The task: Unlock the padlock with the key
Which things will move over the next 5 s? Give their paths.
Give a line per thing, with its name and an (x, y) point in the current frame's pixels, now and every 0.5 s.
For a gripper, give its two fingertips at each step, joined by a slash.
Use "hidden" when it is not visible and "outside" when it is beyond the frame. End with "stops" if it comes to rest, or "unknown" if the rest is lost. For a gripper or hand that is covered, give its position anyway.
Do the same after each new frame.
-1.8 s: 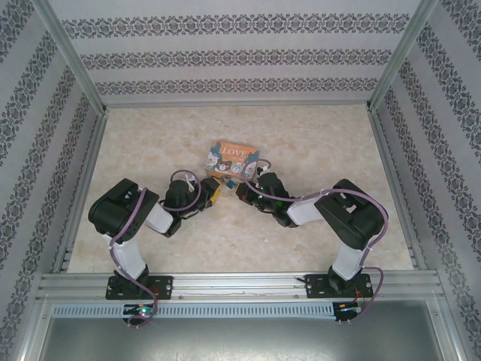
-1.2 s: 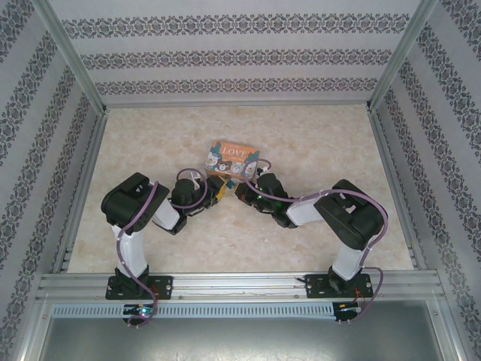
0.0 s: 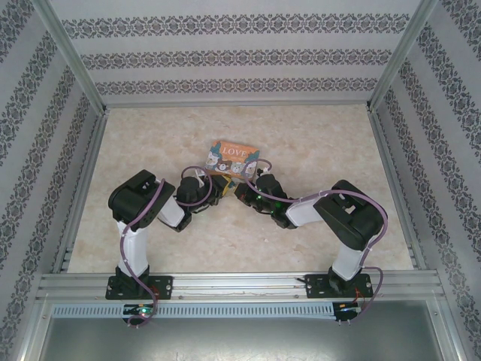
robot's right gripper: (235, 190)/(235, 190) (235, 189)/(235, 189) (233, 185)/(233, 185) (233, 181)/(233, 181) (233, 180)/(233, 180) (232, 180)/(232, 180) (241, 177)/(244, 182) (257, 179)/(263, 182) (248, 196)/(261, 185) (248, 209)/(255, 191) (243, 203)/(247, 189)

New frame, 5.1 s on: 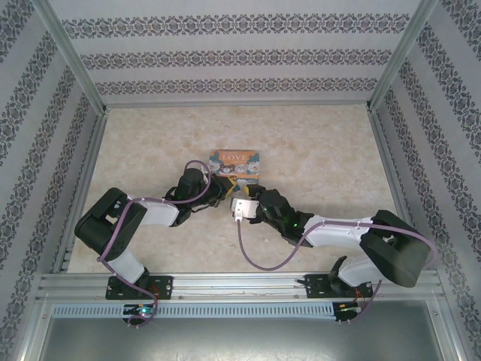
robot's right gripper: (242, 202)/(245, 189) (239, 198)/(241, 191) (239, 195)/(239, 192) (239, 192)/(239, 191) (239, 190)/(239, 190) (241, 190)/(241, 190) (243, 191)/(243, 191) (244, 191)/(244, 191) (246, 189)/(246, 189) (247, 197)/(256, 186) (243, 202)/(248, 190)

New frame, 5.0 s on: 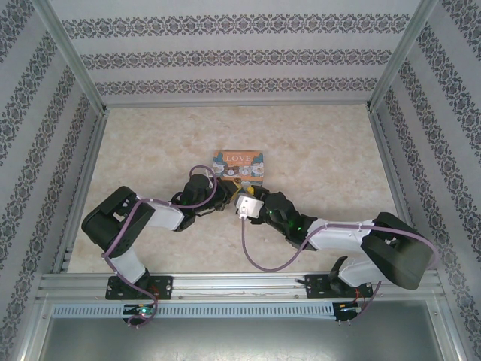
small silver key: (243, 196) (242, 197) (241, 197) (239, 196) (240, 197) (245, 199) (251, 202) (252, 203) (250, 203) (248, 202) (246, 202)
robot's left gripper: (239, 188)/(239, 188) (239, 189)/(239, 188) (238, 189)/(238, 188) (236, 188)/(237, 187) (235, 192)/(238, 186) (229, 189)/(233, 181) (207, 178)/(218, 170) (200, 171)/(212, 165) (208, 169)/(221, 164) (211, 173)/(222, 168) (212, 179)/(219, 176)
robot's right gripper: (243, 202)/(248, 190) (244, 203)/(246, 197) (243, 199)/(244, 196) (243, 196)/(243, 195) (241, 193)/(241, 193) (246, 202)/(246, 202) (255, 204)/(255, 204) (253, 206)/(257, 204) (254, 198)/(264, 194) (247, 193)/(259, 190) (245, 185)/(257, 182)

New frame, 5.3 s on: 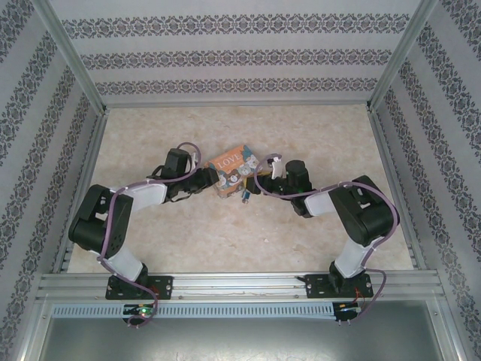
small blue padlock: (246, 193) (247, 193) (247, 193) (247, 193) (247, 193) (247, 193) (247, 193) (247, 192) (247, 192) (248, 189) (251, 185)
robot's left gripper: (212, 183)/(219, 180) (212, 187)/(220, 182) (207, 177)/(216, 173) (216, 170)/(222, 167) (227, 171)/(231, 169) (228, 174)/(231, 173) stops
robot's right gripper: (245, 179)/(256, 177) (249, 175)/(260, 172) (257, 173)/(268, 171) (259, 177)/(268, 179) (252, 184)/(259, 187) (249, 187)/(255, 189) (246, 186)/(251, 188) (246, 185)/(249, 186) (248, 186)/(248, 187) (251, 184)/(251, 184) (255, 179)/(255, 179)

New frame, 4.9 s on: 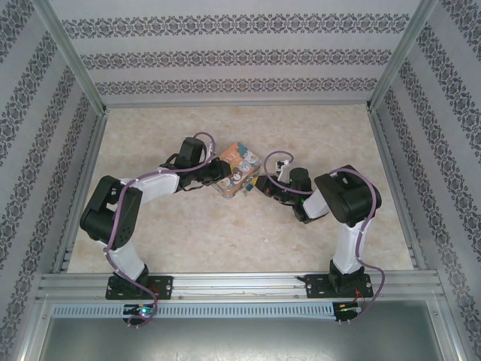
small blue padlock: (250, 185) (257, 184) (265, 184) (269, 192) (273, 203) (271, 220) (271, 223) stops
small silver key: (245, 192) (253, 191) (260, 190) (265, 199) (270, 211) (269, 229) (270, 232) stops
robot's left gripper: (230, 174)/(232, 173) (229, 174)/(233, 172) (222, 168)/(228, 165) (197, 164)/(207, 161) (177, 168)/(193, 164) (167, 169)/(188, 166) (166, 169)/(188, 166) (165, 169)/(188, 166) (165, 169)/(188, 166) (165, 169)/(188, 166) (161, 169)/(185, 166)
robot's right gripper: (254, 180)/(254, 180) (263, 180)/(263, 180) (270, 179)/(270, 179) (274, 180)/(274, 180) (276, 198)/(277, 199) (274, 215)/(274, 215) (272, 219)/(272, 219) (271, 220)/(271, 220) (269, 220)/(269, 220) (268, 220)/(272, 220) (275, 210)/(283, 210)

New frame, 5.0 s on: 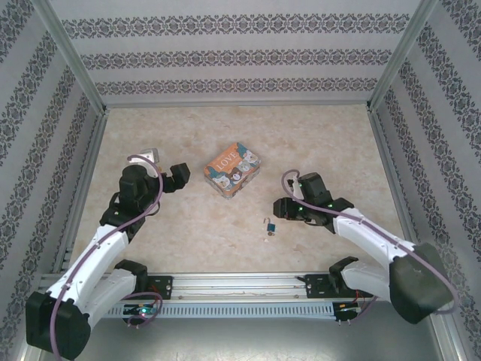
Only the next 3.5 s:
robot's left gripper: (161, 169)/(184, 165) (143, 162)/(171, 160) (126, 164)/(156, 160) (129, 165)/(159, 161) (137, 169)/(165, 166) (141, 169)/(168, 169) (140, 173)/(166, 172) (137, 167)/(163, 166)
robot's right gripper: (275, 209)/(283, 210) (293, 184)/(308, 183) (309, 174)/(336, 174) (310, 168)/(337, 168) (311, 167)/(338, 167) (310, 169)/(336, 169) (312, 161)/(337, 162) (311, 162)/(337, 162)

